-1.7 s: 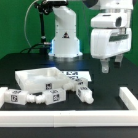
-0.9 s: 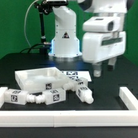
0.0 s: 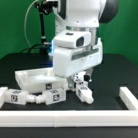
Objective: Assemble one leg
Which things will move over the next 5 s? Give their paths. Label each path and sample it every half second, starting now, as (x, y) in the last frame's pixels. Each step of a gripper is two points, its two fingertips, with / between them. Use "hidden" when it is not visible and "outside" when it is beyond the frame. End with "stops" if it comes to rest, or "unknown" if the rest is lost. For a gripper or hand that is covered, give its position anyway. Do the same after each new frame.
white threaded table leg: (85, 94) (90, 91) (94, 88) (98, 85) (96, 80) (94, 75) (97, 74) (102, 74) (103, 75) (103, 75) (106, 80)
gripper: (73, 87)/(85, 81) (78, 95)/(93, 88) (81, 95)/(90, 91) (101, 81)/(105, 78) (103, 75)/(106, 73) (95, 72)/(95, 70) (100, 73)/(98, 71) (105, 73)/(102, 71) (108, 73)/(102, 71) (109, 73)/(102, 71) (112, 77)/(105, 76)

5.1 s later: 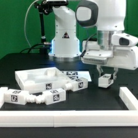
white threaded table leg: (106, 81) (107, 80) (109, 80) stops
gripper: (112, 78)/(104, 77) (112, 78)/(104, 78) (114, 77)/(106, 78) (115, 76)/(98, 76) (105, 68)/(87, 68) (101, 68)/(83, 68) (75, 66)/(60, 67) (75, 67)/(60, 68) (51, 58)/(38, 61) (46, 65)/(34, 65) (36, 48)/(27, 51)

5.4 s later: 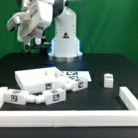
gripper: (34, 43)/(27, 48) (35, 59)/(25, 61) (30, 57)/(24, 54) (35, 56)/(29, 53) (38, 60)/(31, 57) (43, 59)/(38, 55) (42, 58)/(38, 55) (35, 62)/(32, 57) (36, 69)/(33, 62) (34, 76)/(31, 68) (33, 75)/(32, 70)

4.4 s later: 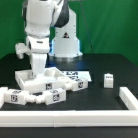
white square tabletop: (43, 80) (41, 80) (40, 79) (40, 72) (39, 66) (48, 64) (59, 63) (71, 69) (76, 79) (82, 83) (92, 85)
gripper: (34, 76)/(32, 68) (33, 75)/(31, 69) (32, 73)/(32, 72) (30, 59)/(30, 58) (32, 54)/(32, 54) (44, 47)/(44, 47) (52, 50)/(52, 49) (61, 55)/(61, 54) (66, 67)/(66, 66) (70, 66)/(70, 66) (81, 70)/(81, 69)

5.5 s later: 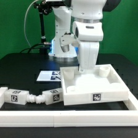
white square tabletop: (93, 85) (95, 96) (99, 97) (98, 101) stops
gripper: (81, 71)/(81, 70) (86, 81)/(86, 80) (91, 82)/(90, 81) (88, 85)/(88, 84) (88, 89)/(87, 80) (88, 88)/(87, 76) (84, 78)/(91, 68) (83, 76)/(96, 69) (94, 72)/(114, 72) (99, 71)/(120, 72) (101, 72)/(121, 73)

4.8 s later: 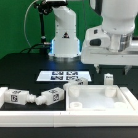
white threaded table leg: (108, 81) (108, 81) (108, 81) (108, 81) (113, 81) (109, 66) (111, 70) (116, 64) (118, 67) (121, 73) (118, 83)
gripper: (102, 73)/(122, 73) (100, 72)/(120, 72) (103, 77)/(122, 78) (104, 81)/(122, 82) (108, 81)/(117, 82) (105, 68)/(114, 67) (107, 70)/(116, 69) (111, 62)/(122, 60) (110, 64)/(121, 63) (115, 65)/(127, 64) (113, 75)/(124, 74)

